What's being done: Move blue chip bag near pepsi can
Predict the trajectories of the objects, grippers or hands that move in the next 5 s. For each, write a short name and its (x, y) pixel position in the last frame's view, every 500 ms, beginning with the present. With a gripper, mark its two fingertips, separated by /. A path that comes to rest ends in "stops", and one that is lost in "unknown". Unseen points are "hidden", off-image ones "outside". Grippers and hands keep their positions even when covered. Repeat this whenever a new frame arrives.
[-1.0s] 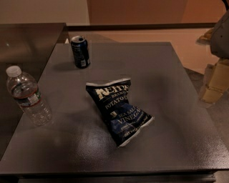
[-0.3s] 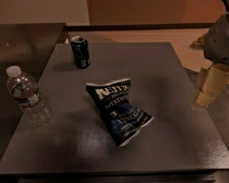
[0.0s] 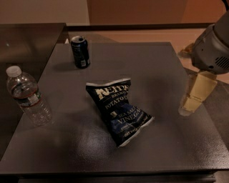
blue chip bag: (118, 111) (118, 111) (118, 111) (118, 111) (118, 111) (117, 110) (114, 109) (115, 90) (116, 71) (118, 60) (117, 54)
robot gripper: (184, 114)/(178, 54) (166, 117)/(161, 61) (150, 122)/(147, 68) (141, 123)/(139, 70) (131, 125)/(131, 73) (127, 123)/(126, 81) (121, 113)/(121, 94) (123, 93)/(123, 81) (125, 73)/(125, 68) (126, 62)/(127, 57) (125, 56)/(125, 52)

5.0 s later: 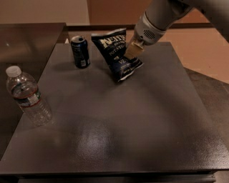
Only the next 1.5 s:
blue chip bag: (117, 54) (116, 55) (116, 58) (116, 61)
robot gripper: (125, 56)/(125, 52) (123, 57)/(123, 53) (122, 64)/(124, 50) (121, 70)/(124, 47)

